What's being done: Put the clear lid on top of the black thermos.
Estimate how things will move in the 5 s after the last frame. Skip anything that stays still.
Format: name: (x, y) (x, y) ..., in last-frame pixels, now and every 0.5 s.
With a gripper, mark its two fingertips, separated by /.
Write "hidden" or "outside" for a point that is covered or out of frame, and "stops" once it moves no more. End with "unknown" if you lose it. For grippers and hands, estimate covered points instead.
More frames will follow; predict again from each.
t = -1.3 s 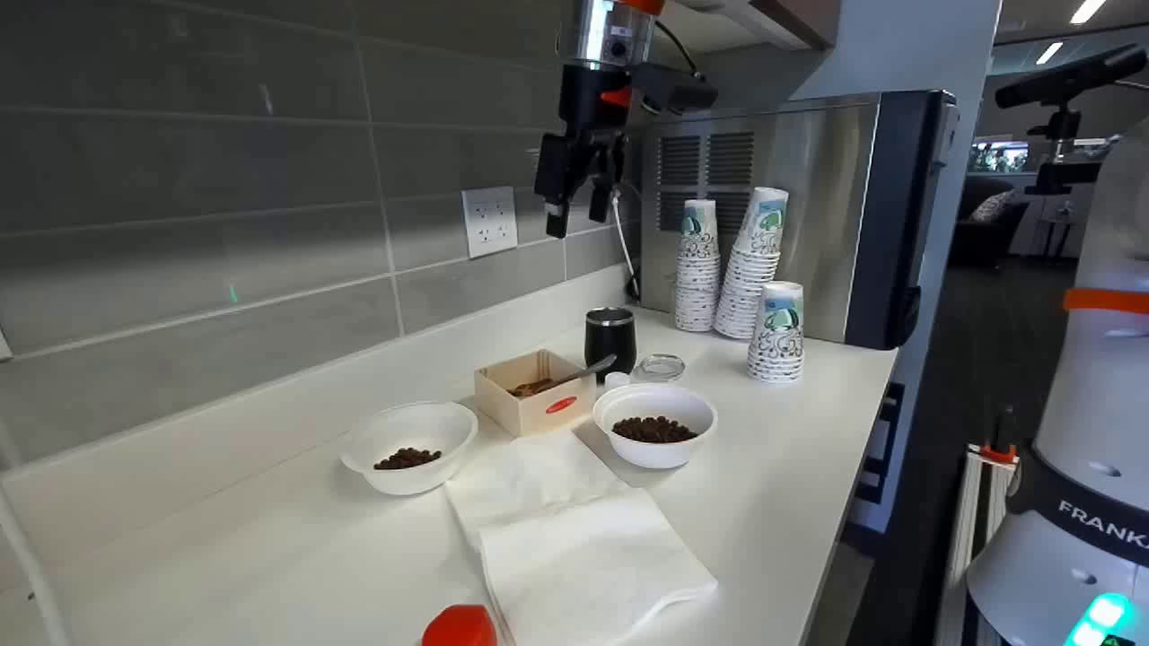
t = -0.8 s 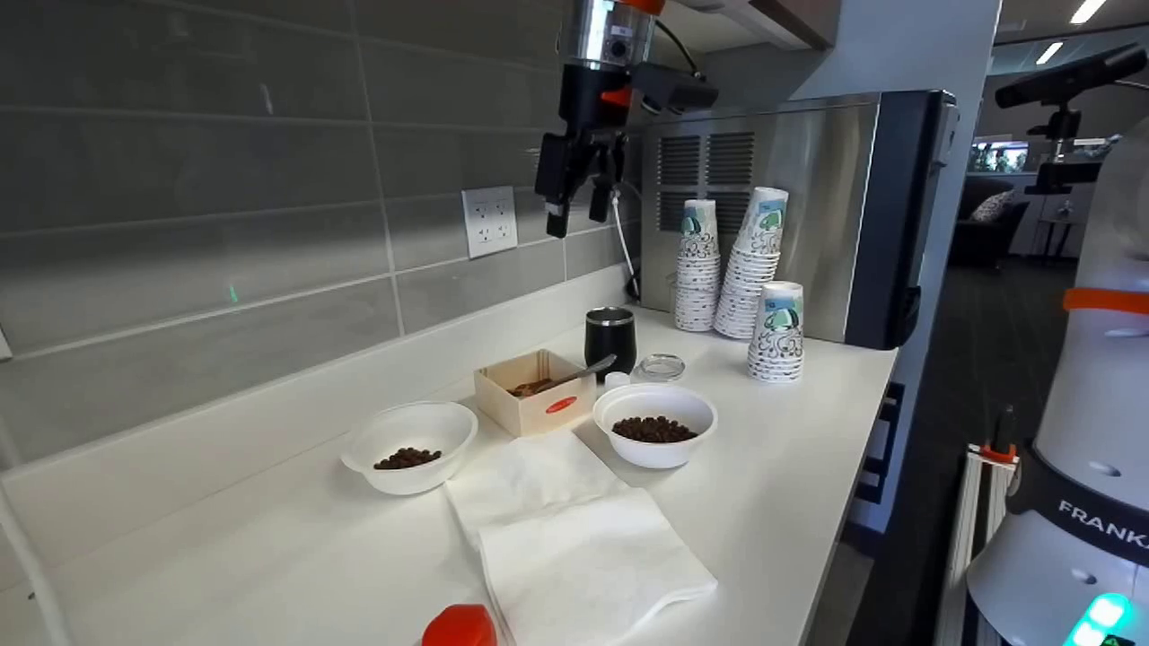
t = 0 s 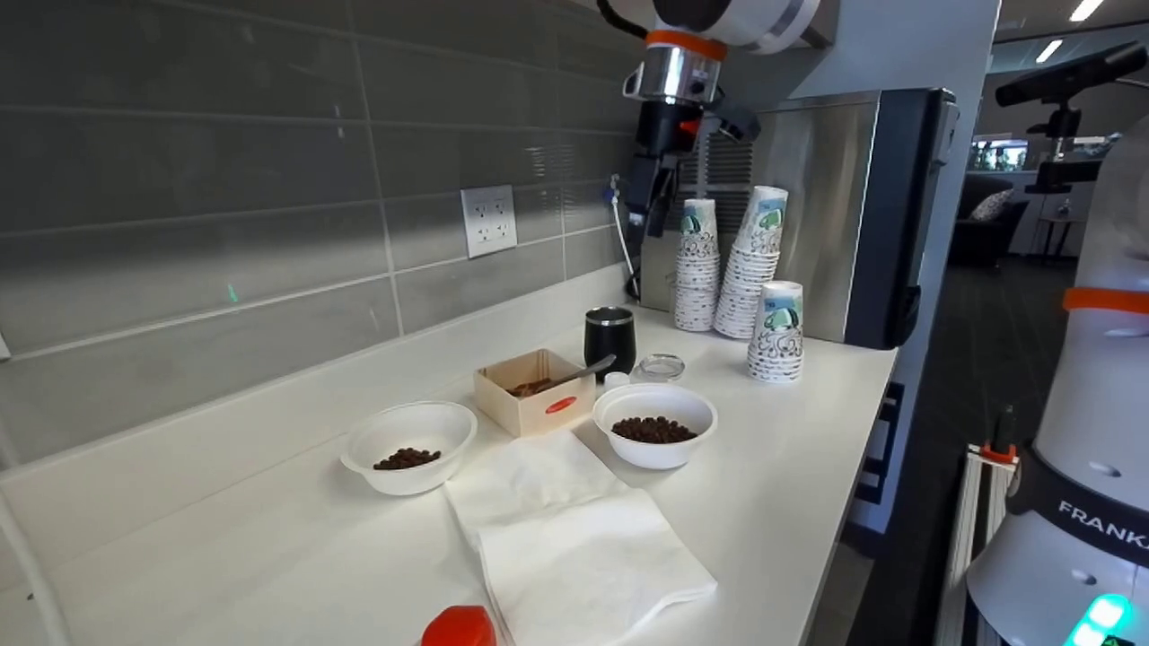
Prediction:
clear plastic lid: (661, 366) (661, 366) (661, 366) (661, 366) (661, 366) (668, 356) (691, 362) (712, 365) stops
gripper: (652, 237)/(634, 244) (681, 259)/(671, 267) (690, 292)/(685, 303) (685, 319)/(680, 331) (678, 346)/(673, 359) (676, 358)/(672, 372) (669, 350)/(664, 364) (671, 350)/(669, 366) (692, 348)/(694, 366) (708, 343)/(709, 364) (708, 345)/(707, 368)

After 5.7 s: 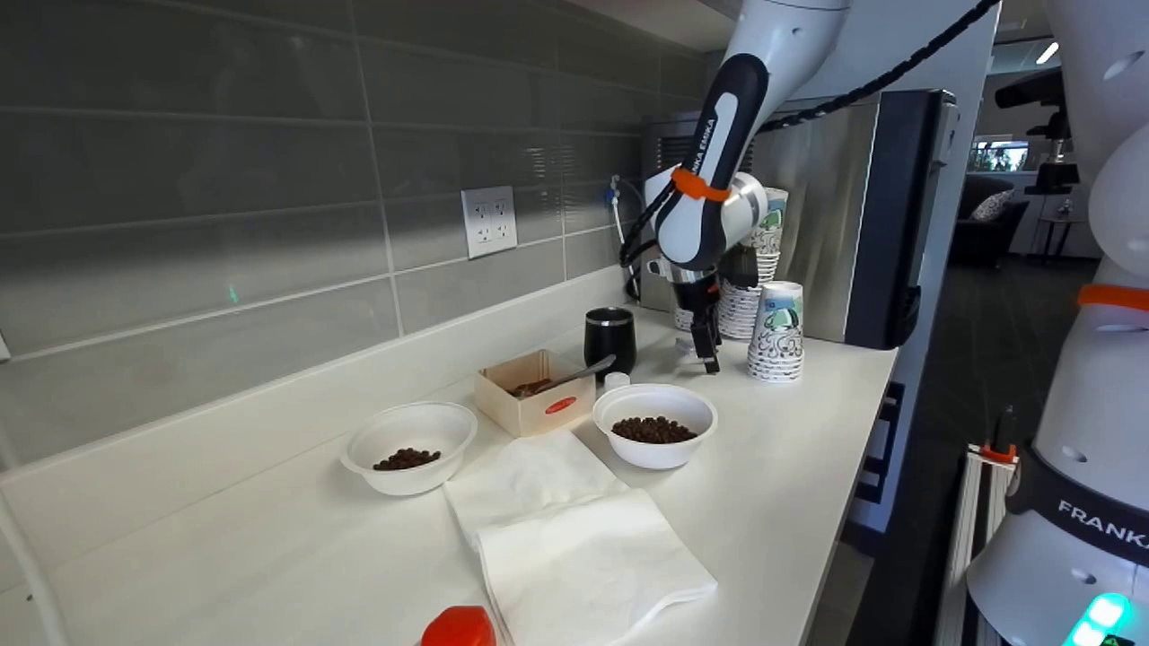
clear plastic lid: (697, 346) (697, 353) (698, 353) (698, 353) (698, 353) (695, 350) (682, 323) (656, 299) (628, 276) (621, 284) (617, 290)
gripper: (714, 344)/(713, 369) (709, 338)/(707, 363) (706, 334)/(703, 360) (705, 334)/(702, 360) (705, 343)/(702, 369) (703, 341)/(700, 364) (692, 317)/(688, 340) (660, 277)/(654, 299) (639, 270)/(633, 288) (632, 278)/(627, 295) (627, 284)/(623, 300)

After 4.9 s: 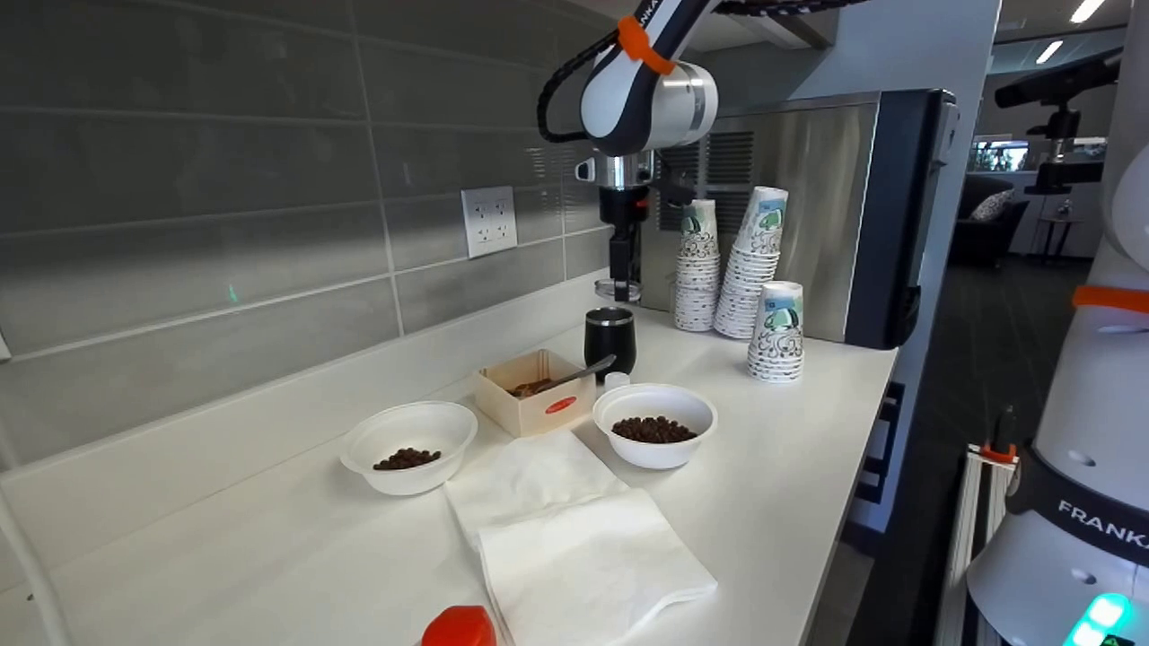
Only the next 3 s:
clear plastic lid: (618, 289) (613, 297) (608, 304) stops
gripper: (628, 283)/(623, 299) (623, 291)/(618, 308) (616, 298)/(611, 315) (618, 302)/(614, 319) (614, 296)/(609, 314) (612, 272)/(607, 290) (658, 273)/(643, 289)

